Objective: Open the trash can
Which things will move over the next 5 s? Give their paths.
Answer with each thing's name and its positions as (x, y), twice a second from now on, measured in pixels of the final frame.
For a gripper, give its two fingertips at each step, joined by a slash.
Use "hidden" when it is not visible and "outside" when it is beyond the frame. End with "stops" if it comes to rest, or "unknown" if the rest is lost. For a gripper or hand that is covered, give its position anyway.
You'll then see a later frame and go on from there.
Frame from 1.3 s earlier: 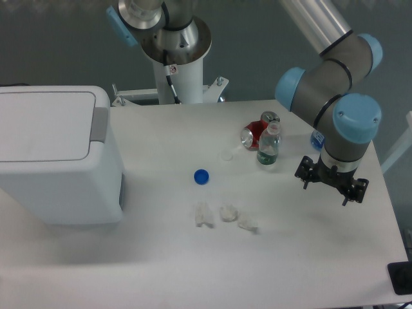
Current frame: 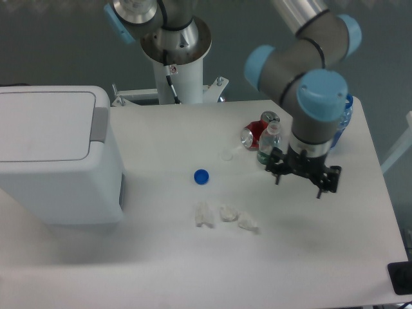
gripper: (319, 193)/(281, 180) (250, 176)/(211, 164) (193, 147)/(172, 139) (160, 140)/(150, 136) (135, 131)/(124, 127) (112, 128)/(104, 125) (105, 125)/(97, 121) (104, 126)/(97, 122) (105, 128)/(97, 124) stops

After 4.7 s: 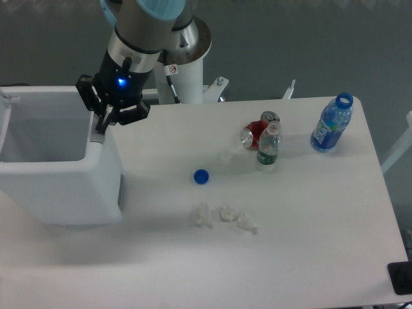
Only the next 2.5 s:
gripper: (105, 129)/(98, 125) (108, 130)/(99, 127) (146, 135)/(115, 122) (212, 149)/(170, 137) (260, 178)/(222, 165) (280, 198)/(248, 177)

